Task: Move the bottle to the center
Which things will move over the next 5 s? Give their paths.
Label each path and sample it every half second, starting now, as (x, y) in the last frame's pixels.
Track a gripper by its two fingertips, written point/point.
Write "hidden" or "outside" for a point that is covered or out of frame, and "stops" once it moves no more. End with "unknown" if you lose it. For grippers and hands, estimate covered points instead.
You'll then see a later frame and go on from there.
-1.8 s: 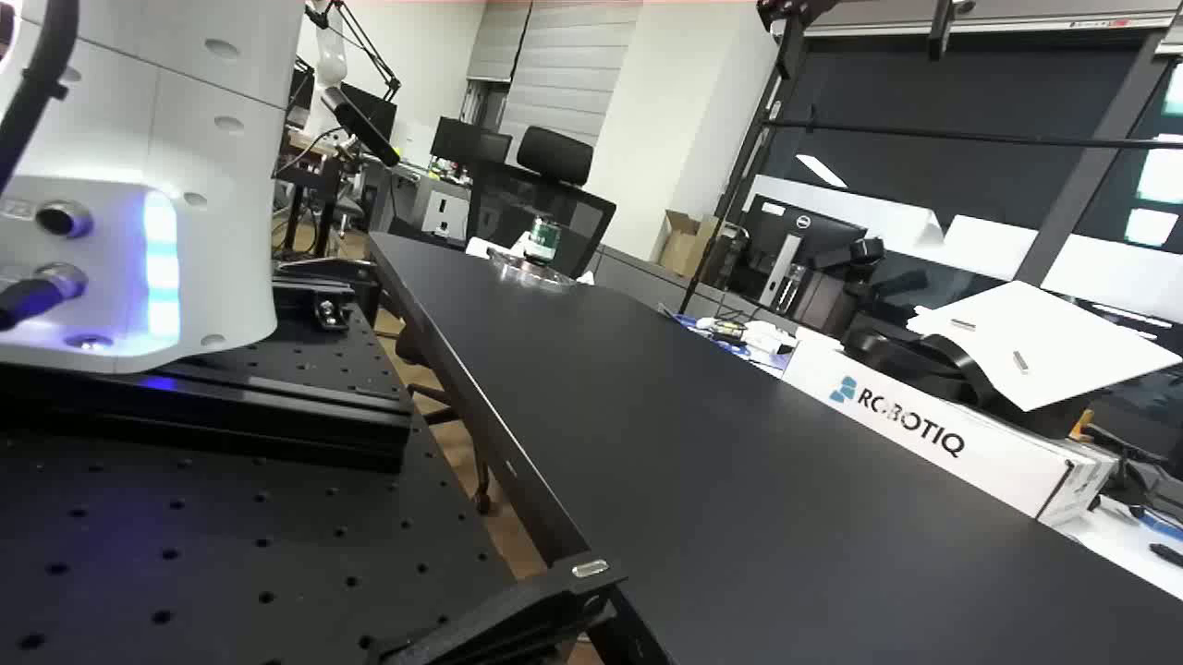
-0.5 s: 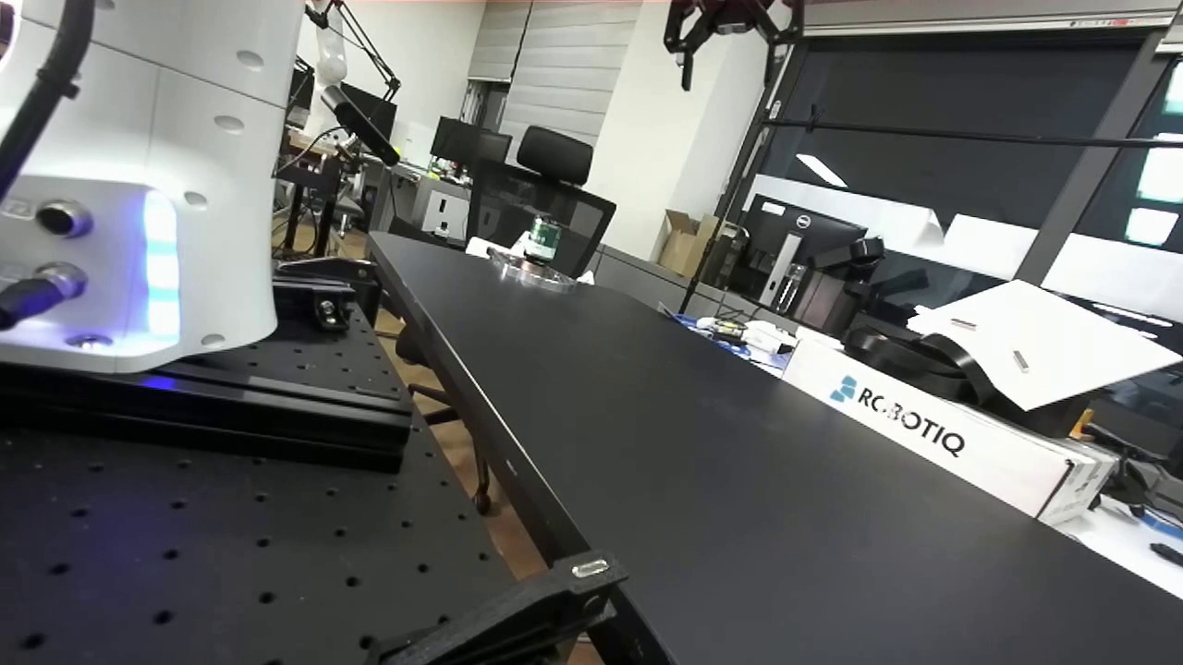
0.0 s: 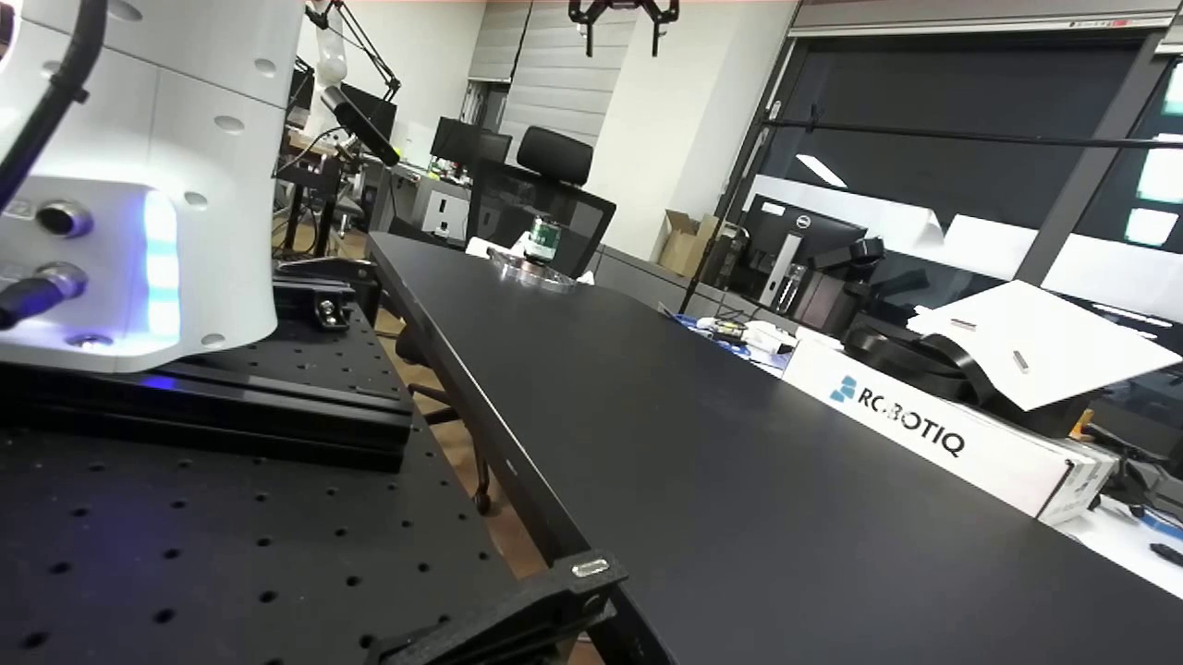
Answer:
gripper: (652, 55)/(593, 55) (632, 57)/(575, 55) (645, 120)/(591, 114) (612, 173)/(567, 162) (569, 176)/(528, 165) stops

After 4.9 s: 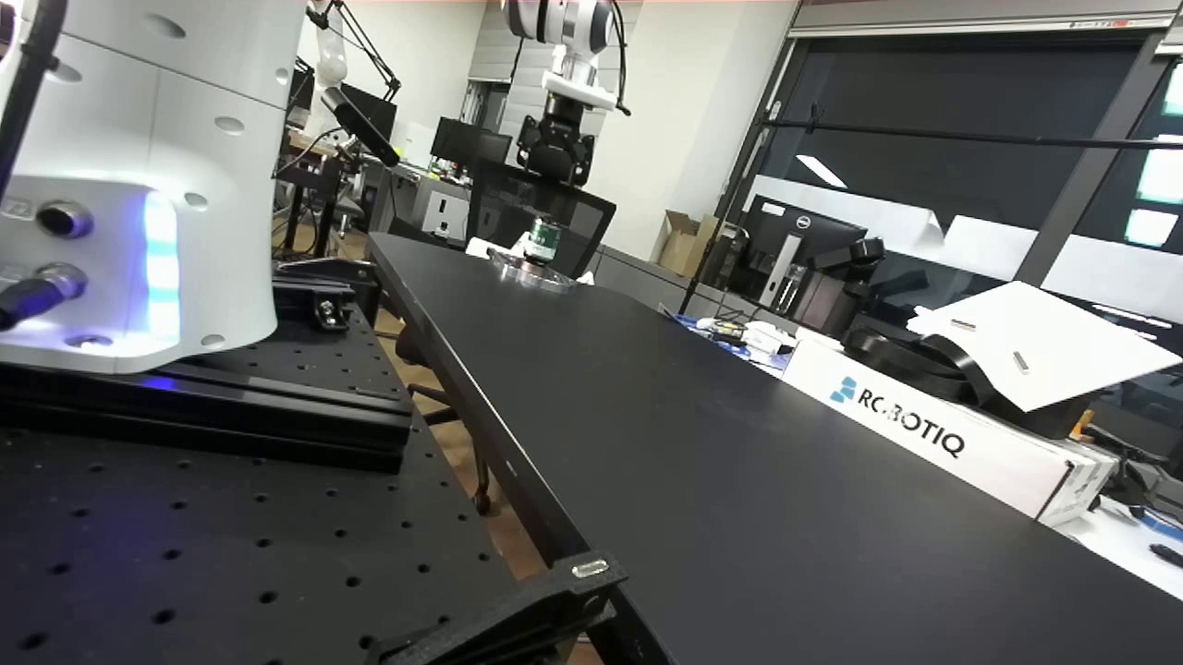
gripper: (570, 183)/(529, 172) (571, 185)/(531, 175) (571, 186)/(531, 176) (570, 187)/(529, 177) (570, 187)/(529, 177) (571, 198)/(532, 189) (571, 209)/(532, 203) (570, 218)/(531, 210) (567, 226)/(528, 216) stops

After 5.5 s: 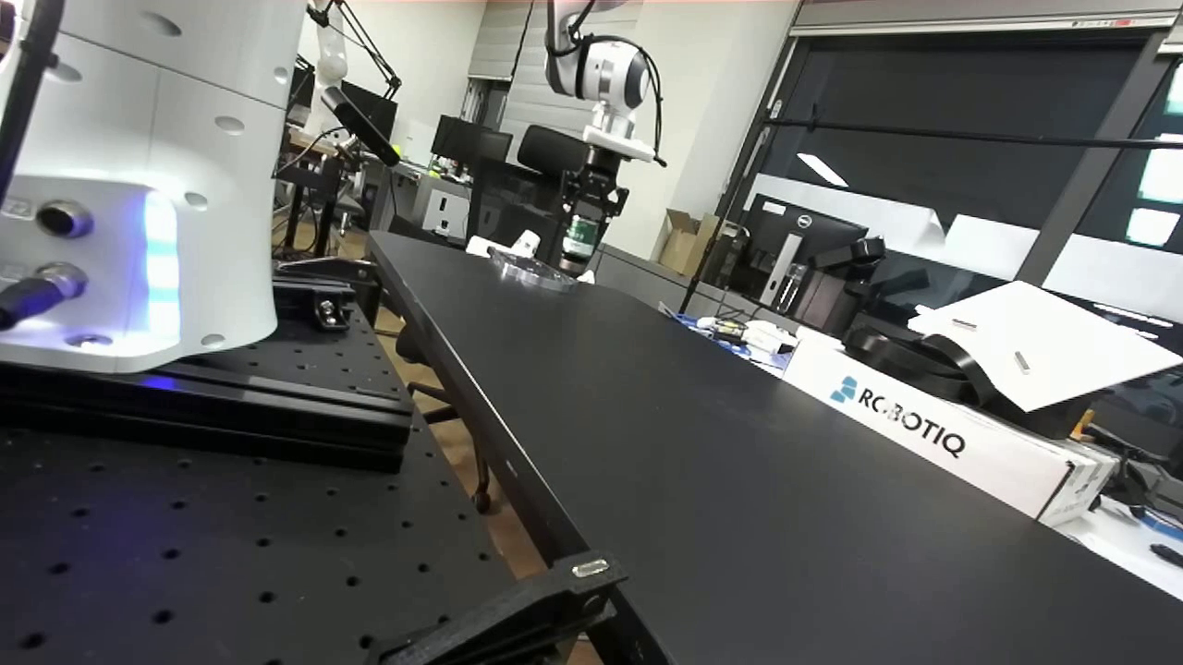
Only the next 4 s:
green-labeled bottle: (579, 246) (635, 266) (649, 277) (641, 282) (633, 287) (615, 295) (604, 307) stops
gripper: (597, 232)/(569, 224) (661, 258)/(632, 249) (681, 266)/(651, 255) (683, 260)/(652, 248) (662, 274)/(629, 261) (643, 282)/(605, 271) (635, 291)/(595, 278) (639, 292)/(591, 276) (668, 254)/(614, 237)

